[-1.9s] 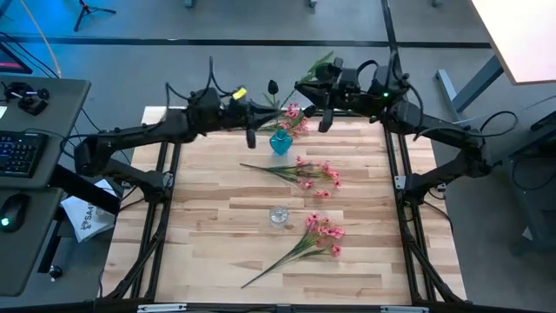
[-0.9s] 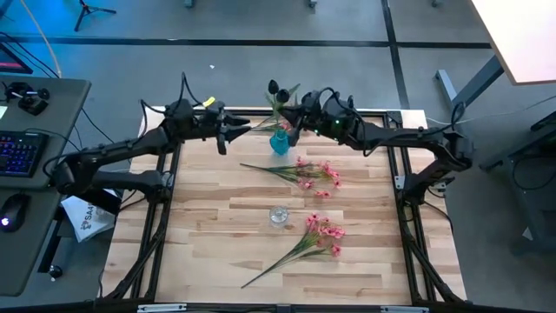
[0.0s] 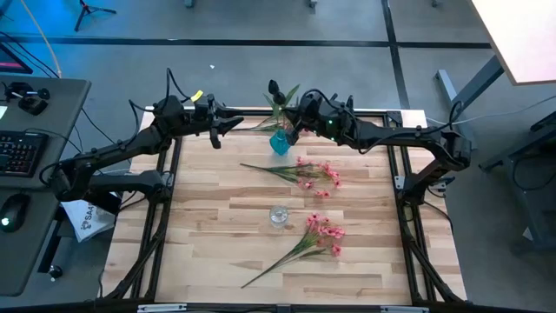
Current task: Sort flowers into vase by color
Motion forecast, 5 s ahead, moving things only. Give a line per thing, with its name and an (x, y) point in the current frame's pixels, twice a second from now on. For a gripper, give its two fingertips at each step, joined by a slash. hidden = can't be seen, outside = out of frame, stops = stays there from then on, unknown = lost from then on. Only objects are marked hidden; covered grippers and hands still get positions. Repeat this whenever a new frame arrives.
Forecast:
black tulip: (281, 114) (286, 123) (290, 120) (290, 119) (289, 117) (292, 117) stops
robot's left gripper: (242, 112)/(243, 118) (237, 112)/(238, 118) (232, 107)/(233, 113) (232, 107)/(233, 113) (232, 106)/(233, 112) (232, 106)/(233, 112) (236, 119)/(237, 125) (259, 163)/(257, 169) (267, 166)/(267, 173) (268, 167)/(268, 173) (265, 173)/(265, 174)
robot's right gripper: (282, 110)/(283, 109) (282, 121)/(291, 110) (290, 115)/(299, 102) (279, 116)/(289, 105) (275, 108)/(287, 98) (288, 84)/(301, 74) (318, 76)/(332, 62) (351, 85)/(364, 74) (346, 100)/(356, 87) (344, 105)/(351, 95) (345, 103)/(351, 93)

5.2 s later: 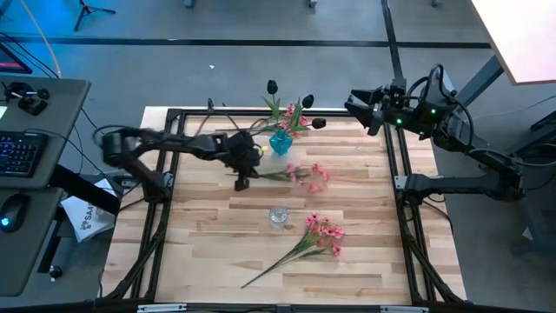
pink flower bunch: (288, 177) (263, 116) (249, 76) (284, 79) (291, 82) (298, 83) (299, 79) (299, 91) (281, 135) (272, 157) (270, 163)
robot's left gripper: (257, 177)/(257, 177) (243, 165)/(243, 165) (241, 125)/(241, 125) (269, 128)/(269, 128) (275, 129)/(275, 129) (278, 131)/(278, 131) (277, 128)/(277, 128) (248, 131)/(250, 138) (235, 141)/(236, 146) (233, 148)/(234, 156) (234, 149)/(234, 156)
robot's right gripper: (345, 104)/(351, 93) (342, 110)/(347, 97) (307, 124)/(308, 111) (278, 123)/(278, 111) (274, 122)/(274, 113) (273, 122)/(273, 117) (273, 120)/(273, 119) (285, 146)/(285, 146) (272, 194)/(272, 193) (269, 186)/(269, 186) (271, 188)/(271, 188)

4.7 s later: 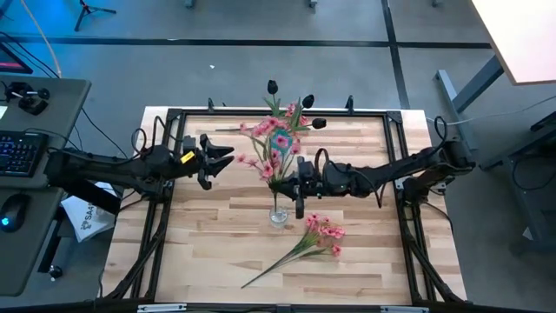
pink flower bunch: (271, 159) (269, 166) (267, 174) (265, 182) (263, 187) stops
robot's left gripper: (234, 149)/(235, 157) (234, 148)/(235, 155) (239, 149)/(240, 156) (238, 149)/(240, 156) (226, 158)/(228, 165) (217, 209)/(216, 215) (219, 267)/(218, 272) (249, 279)/(250, 283) (262, 265)/(264, 274) (269, 263)/(271, 272) (264, 265)/(264, 265)
robot's right gripper: (269, 185)/(269, 185) (271, 188)/(271, 188) (270, 195)/(270, 195) (274, 199)/(275, 191) (308, 196)/(311, 180) (318, 192)/(320, 176) (320, 192)/(323, 177) (325, 195)/(328, 178) stops

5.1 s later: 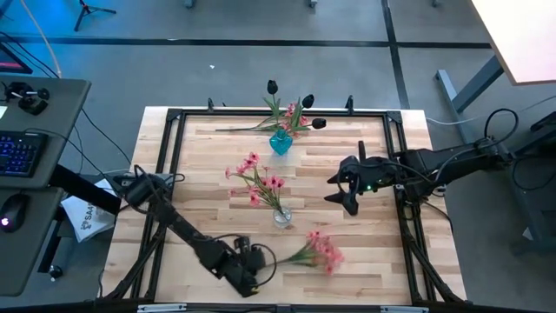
pink flower bunch: (261, 186) (261, 186) (261, 186) (261, 186) (261, 186) (261, 186) (261, 186) (261, 186) (261, 186) (268, 184) (280, 182)
pink flower bunch: (304, 256) (296, 263) (311, 203) (322, 154) (330, 149) (327, 145) (325, 142) (315, 158) (296, 189) (294, 196) (303, 184)
robot's left gripper: (259, 267)/(260, 267) (236, 270)/(236, 270) (258, 231)/(258, 231) (277, 194)/(277, 194) (287, 194)/(287, 194) (288, 192)/(288, 192) (287, 191)/(287, 192) (254, 185)/(256, 197) (226, 208)/(229, 219) (224, 209)/(227, 219) (223, 194)/(226, 203)
robot's right gripper: (325, 198)/(328, 183) (333, 192)/(329, 178) (319, 213)/(311, 199) (299, 199)/(291, 182) (297, 180)/(293, 166) (296, 176)/(294, 170) (295, 175)/(294, 174) (303, 180)/(303, 180) (298, 225)/(298, 225) (323, 207)/(323, 207) (331, 203)/(331, 203)

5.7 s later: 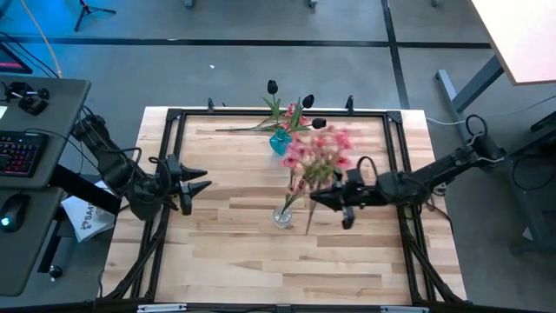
pink flower bunch: (296, 178) (278, 181) (280, 176) (276, 174) (279, 173) (281, 171) (281, 171) (281, 171) (281, 170) (278, 172) (275, 173)
pink flower bunch: (316, 168) (272, 202) (297, 203) (334, 186) (345, 180) (357, 174) (317, 205) (272, 237) (256, 232) (258, 221) (264, 214)
robot's left gripper: (207, 172)/(211, 180) (211, 168)/(214, 176) (237, 188)/(239, 198) (266, 203)/(266, 212) (253, 201)/(252, 211) (231, 174)/(230, 183) (230, 170)/(230, 179) (230, 170)/(230, 179) stops
robot's right gripper: (311, 196)/(311, 196) (278, 229)/(278, 229) (300, 236)/(300, 236) (324, 224)/(324, 224) (319, 224)/(319, 224) (339, 207)/(339, 207) (304, 224)/(304, 224) (274, 229)/(274, 229) (269, 218)/(269, 218) (270, 216)/(270, 216) (270, 210)/(270, 204)

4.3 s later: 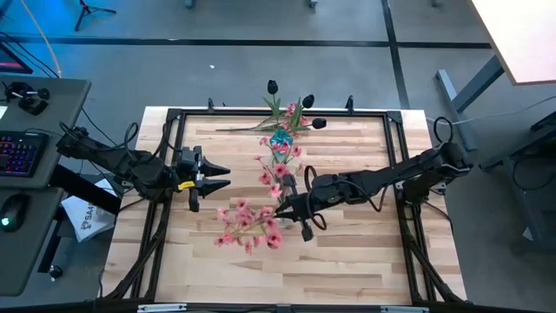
pink flower bunch: (255, 224) (261, 217) (263, 210) (260, 211) stops
pink flower bunch: (275, 124) (275, 124) (275, 124) (275, 124) (275, 124) (275, 124) (275, 124) (275, 124) (274, 124) (266, 119) (231, 89)
robot's left gripper: (230, 172)/(230, 181) (230, 172)/(230, 181) (226, 174)/(225, 183) (218, 165)/(217, 174) (222, 164)/(225, 171) (226, 145)/(231, 151) (240, 130)/(243, 136) (245, 124)/(249, 130) (241, 131)/(244, 137) (237, 136)/(237, 137) (223, 120)/(223, 120)
robot's right gripper: (270, 217)/(270, 217) (269, 211)/(269, 209) (277, 212)/(276, 196) (304, 214)/(301, 193) (344, 230)/(341, 210) (327, 200)/(335, 187) (317, 179)/(326, 167) (310, 171)/(319, 162) (307, 157)/(317, 154) (305, 155)/(315, 151) (305, 162)/(314, 155)

